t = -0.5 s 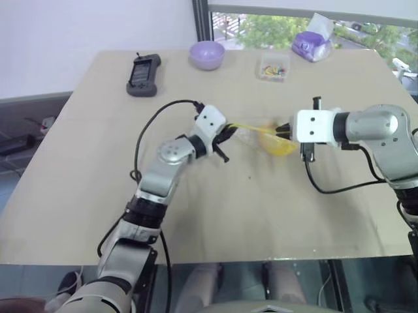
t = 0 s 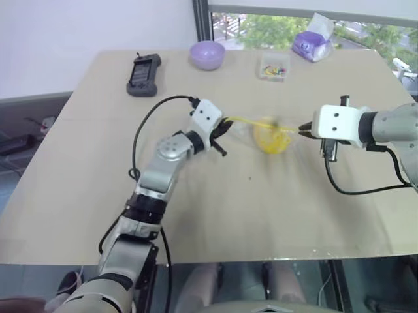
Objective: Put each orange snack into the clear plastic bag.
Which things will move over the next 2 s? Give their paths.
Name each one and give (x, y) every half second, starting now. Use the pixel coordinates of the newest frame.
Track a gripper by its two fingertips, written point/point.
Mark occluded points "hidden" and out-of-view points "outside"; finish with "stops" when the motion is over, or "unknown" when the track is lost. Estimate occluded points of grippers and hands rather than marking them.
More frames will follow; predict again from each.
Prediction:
clear plastic bag with yellow zipper: (265, 134) (265, 133) (271, 83) (257, 138) (253, 164)
round orange snack: (272, 136) (272, 136) (278, 89) (264, 138) (259, 168)
left gripper: (230, 118)/(233, 121) (231, 115)/(234, 119) (233, 70)/(236, 72) (227, 140)/(230, 143) (227, 176)/(230, 179)
right gripper: (298, 132)/(298, 128) (300, 130)/(301, 127) (312, 63)/(313, 59) (294, 152)/(294, 149) (290, 175)/(291, 171)

